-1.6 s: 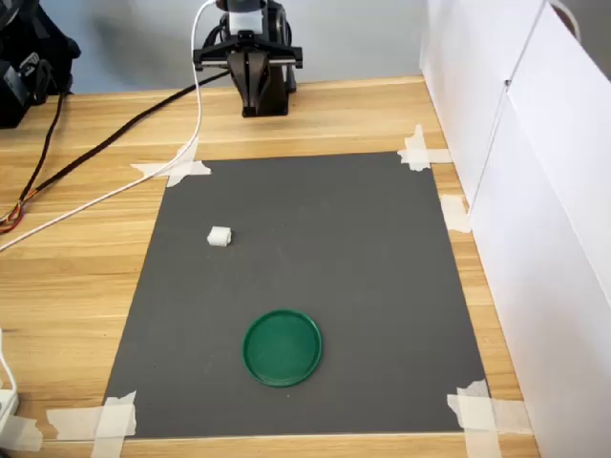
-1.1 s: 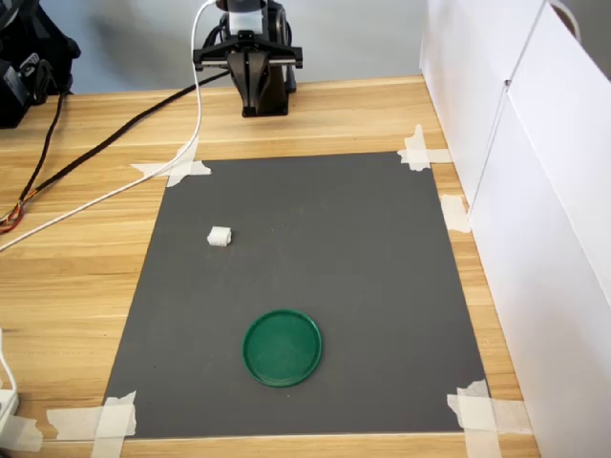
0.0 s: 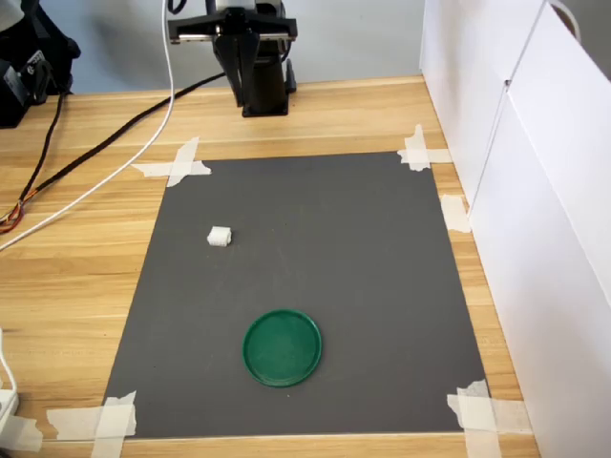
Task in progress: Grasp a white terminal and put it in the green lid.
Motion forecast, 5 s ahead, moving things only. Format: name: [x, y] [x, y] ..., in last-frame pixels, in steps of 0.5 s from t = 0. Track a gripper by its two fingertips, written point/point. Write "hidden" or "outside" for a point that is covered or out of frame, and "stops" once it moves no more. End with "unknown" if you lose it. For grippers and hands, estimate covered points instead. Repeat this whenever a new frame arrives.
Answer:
gripper: [246, 104]/[246, 104] [214, 134]/[214, 134] [215, 144]/[215, 144] [193, 153]/[191, 154] [199, 144]/[152, 171] [226, 138]/[180, 171] [232, 175]/[186, 206] [236, 196]/[200, 230] [241, 201]/[208, 237] [232, 211]/[199, 247] [235, 212]/[204, 249]

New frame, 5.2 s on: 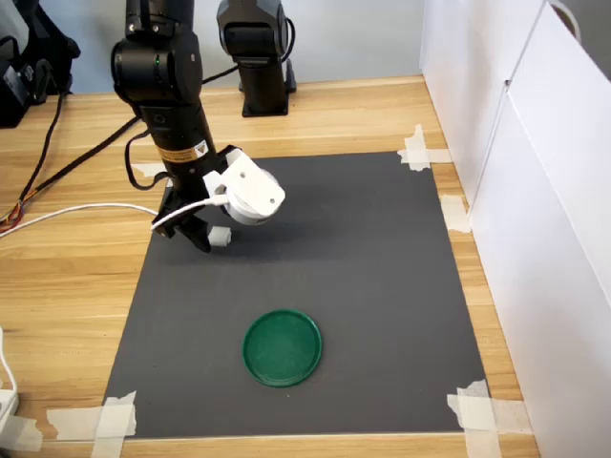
white terminal: [220, 237] [220, 237] [222, 235] [219, 221] [222, 221] [252, 275] [272, 320] [275, 338] stops
gripper: [235, 213]/[204, 250] [236, 215]/[206, 251] [231, 223]/[212, 244] [227, 224]/[212, 238] [219, 198]/[198, 213] [260, 248]/[237, 267] [276, 309]/[257, 329] [284, 324]/[266, 343] [294, 310]/[252, 351] [271, 250]/[239, 266] [231, 123]/[231, 123]

